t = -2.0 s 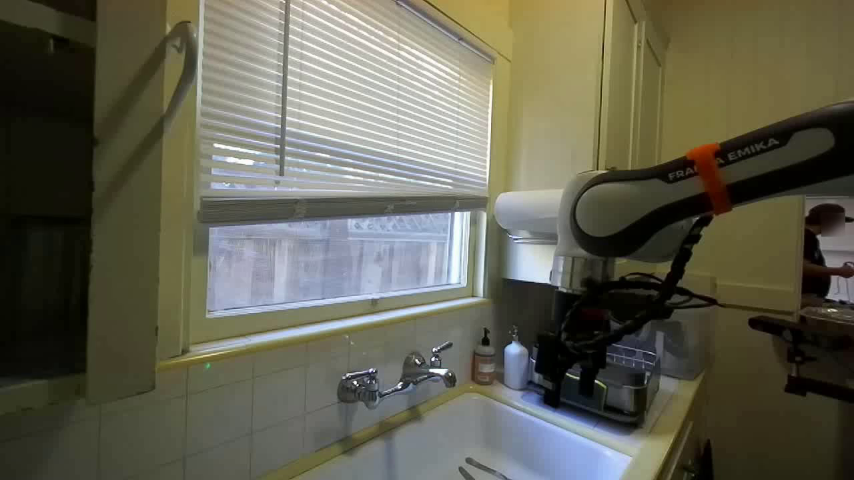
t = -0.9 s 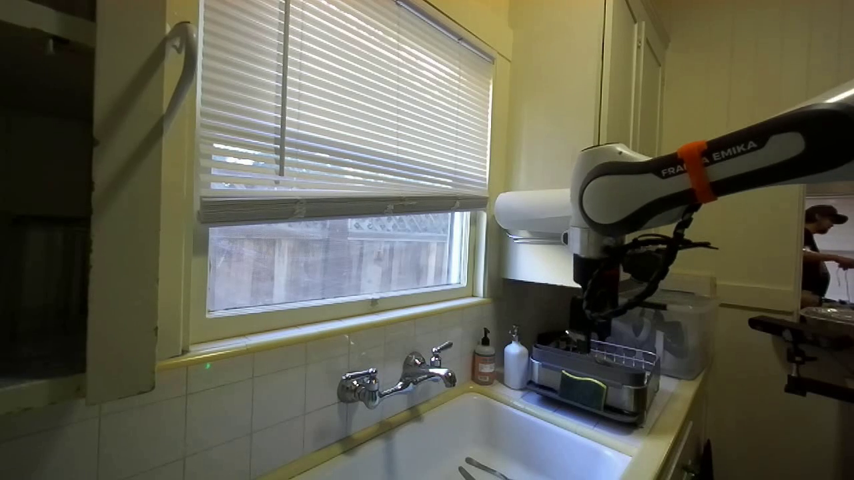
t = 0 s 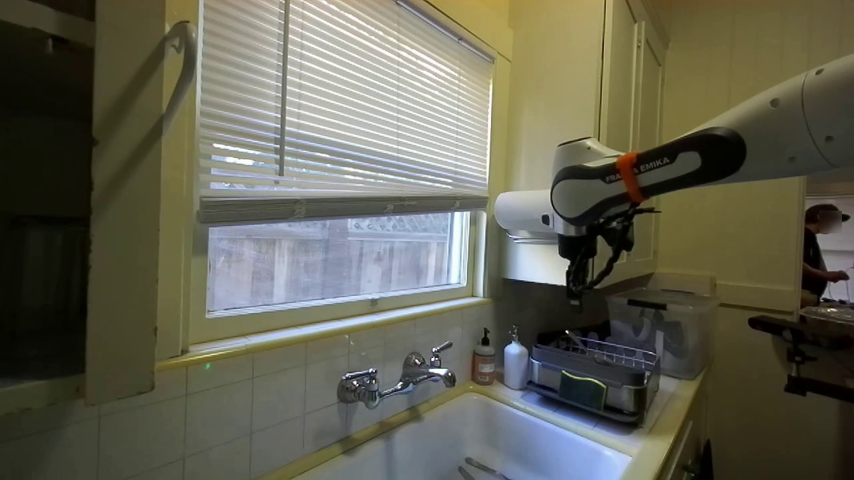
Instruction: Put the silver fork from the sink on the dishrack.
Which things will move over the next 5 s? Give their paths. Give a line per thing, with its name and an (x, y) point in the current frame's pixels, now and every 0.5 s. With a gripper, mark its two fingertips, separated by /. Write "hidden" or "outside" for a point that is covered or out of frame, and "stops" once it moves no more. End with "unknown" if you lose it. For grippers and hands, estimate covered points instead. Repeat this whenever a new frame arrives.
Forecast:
gripper: (583, 294)/(578, 313) (542, 336)/(549, 355) (518, 401)/(532, 416) (520, 408)/(535, 422) (509, 430)/(533, 449) (512, 470)/outside (503, 460)/outside (496, 469)/outside outside outside outside

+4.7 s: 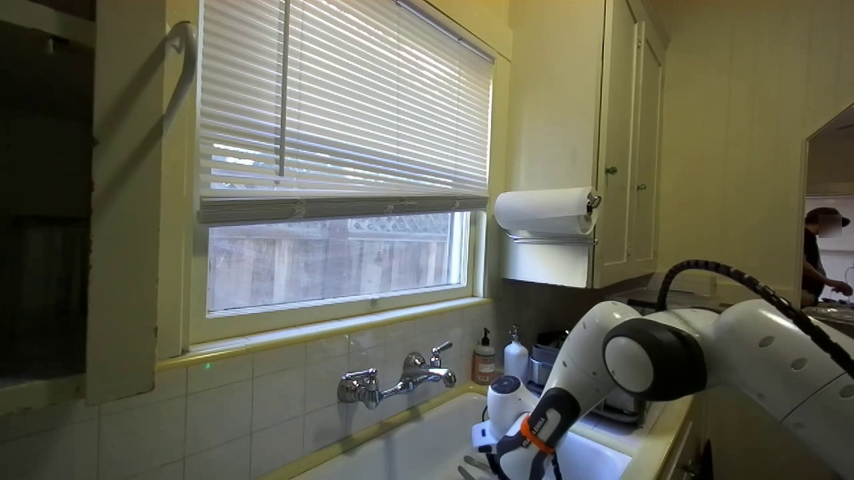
gripper: outside outside (507, 479)/outside (531, 468)/(536, 475) (527, 476)/outside (524, 456)/(536, 468) (516, 447)/(537, 467) (512, 454)/(534, 473) (504, 454)/(514, 474) (511, 445)/(510, 467) (505, 452)/(494, 470)

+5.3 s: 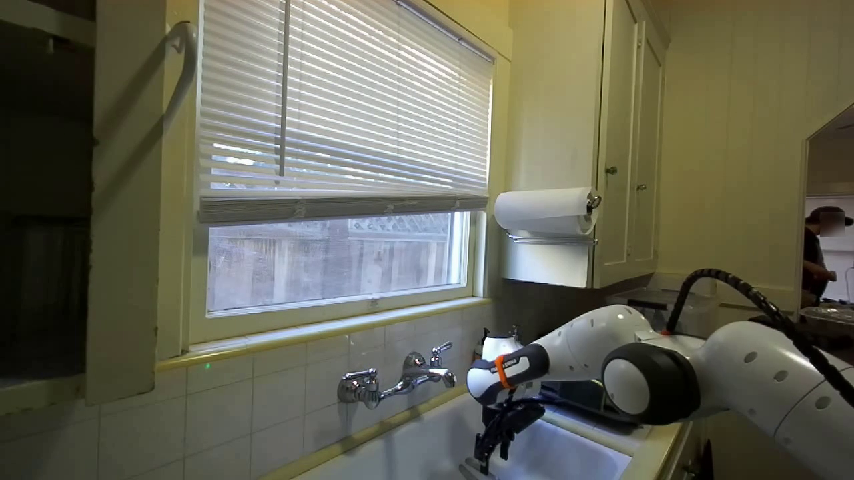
silver fork: (488, 471) (488, 471) (488, 471) (488, 471) (485, 467) (476, 458) (472, 463) (479, 464) (503, 443) (532, 418) (553, 411)
gripper: (505, 458)/(487, 473) (507, 461)/(489, 471) (502, 472)/outside (499, 479)/outside (497, 475)/(495, 476) (487, 465)/(485, 467) (479, 478)/(477, 479) (479, 477)/(476, 477) (508, 452)/(505, 453) (531, 428)/(528, 429) (560, 435)/(557, 435)

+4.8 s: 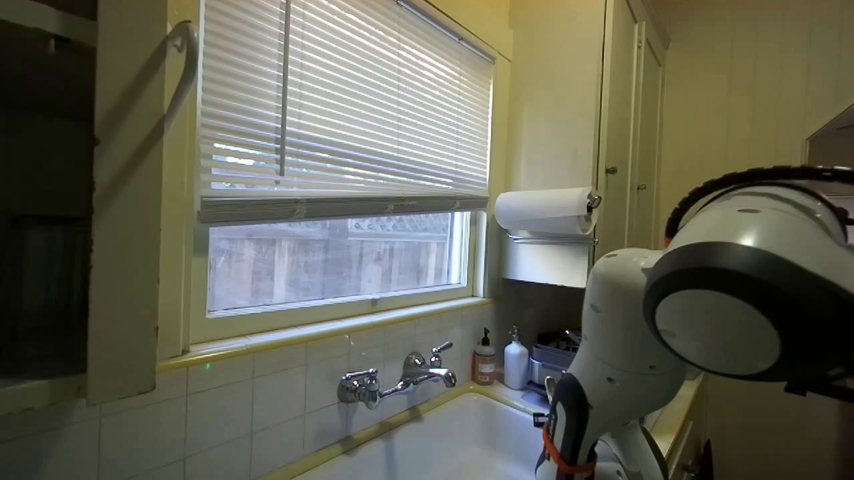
silver fork: (554, 412) (552, 411) hidden hidden hidden hidden (567, 305) hidden (579, 305) (577, 309) (573, 315)
gripper: (556, 430)/(552, 429) (552, 425)/(548, 424) (594, 369)/(591, 367) (624, 336)/(621, 334) (634, 339)/(630, 339) (635, 326)/(632, 325) (584, 309)/(580, 309) (572, 320)/(569, 321) (581, 320)/(577, 320) (580, 315)/(577, 315) (586, 320)/(582, 320)

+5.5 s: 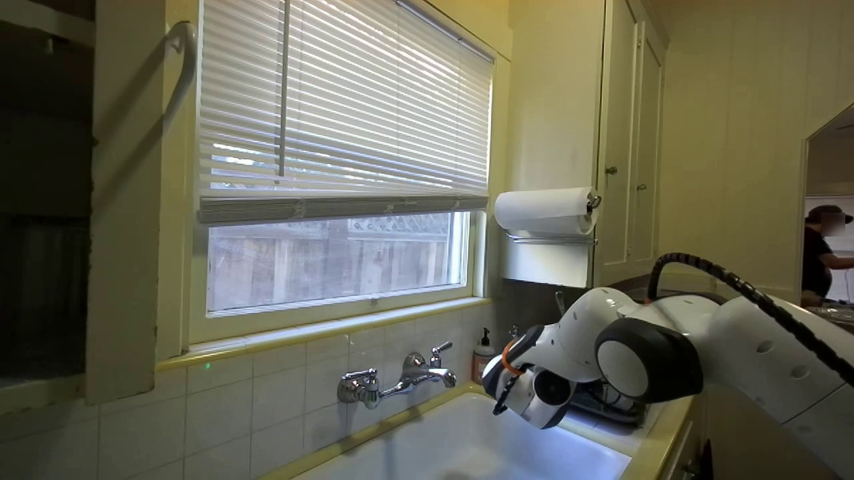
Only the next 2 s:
gripper: (568, 329)/(565, 329) (575, 344)/(563, 344) (578, 334)/(548, 331) (582, 333)/(548, 336) (608, 313)/(572, 321)

